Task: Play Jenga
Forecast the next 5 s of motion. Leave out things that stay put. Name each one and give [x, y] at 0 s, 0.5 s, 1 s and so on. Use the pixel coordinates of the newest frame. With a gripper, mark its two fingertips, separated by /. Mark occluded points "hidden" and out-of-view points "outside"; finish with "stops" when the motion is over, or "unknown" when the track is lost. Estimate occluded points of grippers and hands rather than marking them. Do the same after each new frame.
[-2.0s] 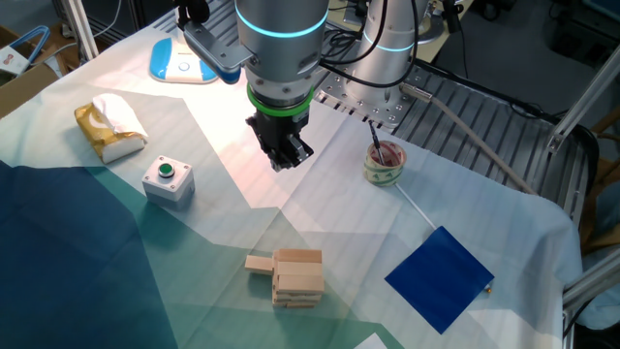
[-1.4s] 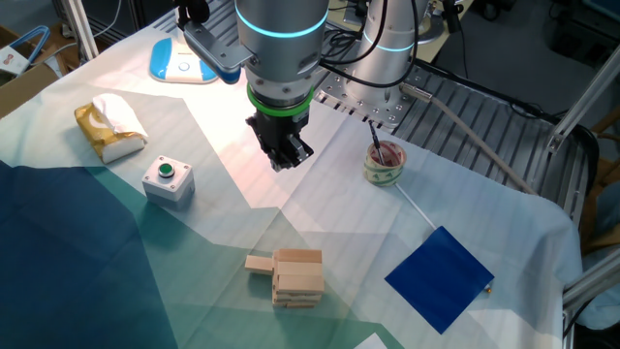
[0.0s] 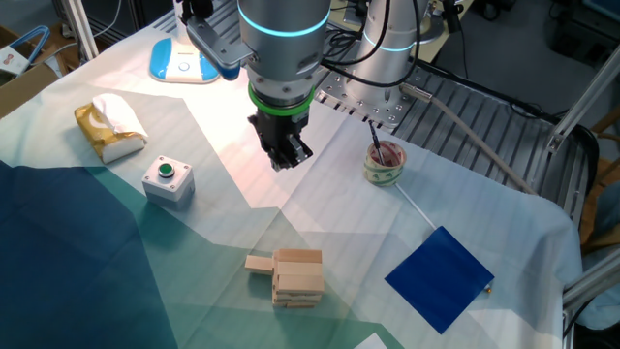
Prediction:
gripper: [279, 167]/[279, 167] [279, 168]/[279, 168] [278, 170]/[278, 170] [277, 174]/[277, 174] [279, 185]/[279, 185] [271, 198]/[271, 198] [265, 211]/[265, 211] [259, 223]/[259, 223] [257, 232]/[257, 227] [254, 242]/[254, 226] [251, 248]/[251, 229]

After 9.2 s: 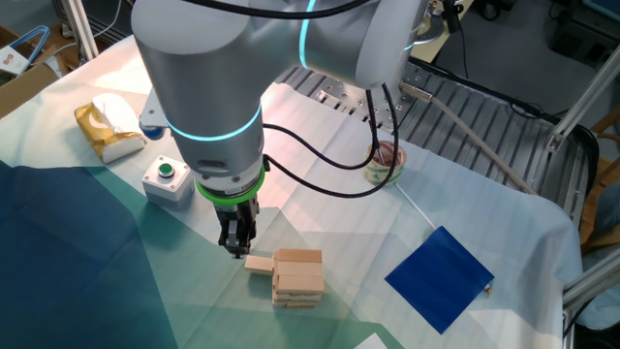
gripper: [245, 252]/[249, 231] [247, 256]/[251, 236] [249, 267]/[254, 238] [244, 278]/[249, 247] [245, 279]/[248, 258] [245, 281]/[250, 251] [245, 280]/[249, 250] [250, 276]/[253, 247] [252, 277]/[256, 248] [253, 273]/[255, 254] [252, 274]/[254, 255]

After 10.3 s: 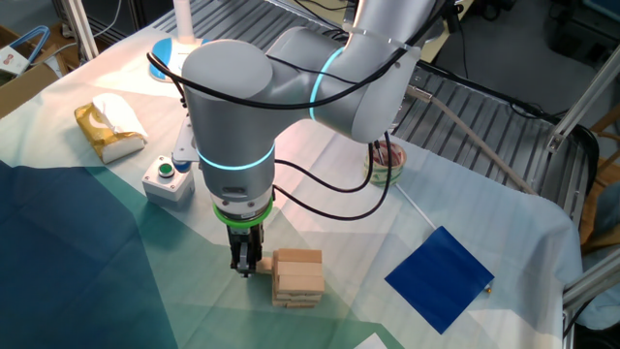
wooden Jenga block: [264, 266] [264, 265] [264, 264] [263, 263] [263, 263] [262, 262] [260, 261] [258, 260] [254, 257] [248, 252] [242, 246]
gripper: [251, 272]/[252, 262] [251, 272]/[252, 261] [251, 271]/[252, 261] [250, 269]/[252, 259] [250, 269]/[251, 259] [249, 270]/[250, 260] [247, 268]/[248, 258] [244, 268]/[245, 258] [241, 266]/[241, 256] [235, 261]/[235, 252] [231, 259]/[229, 250]

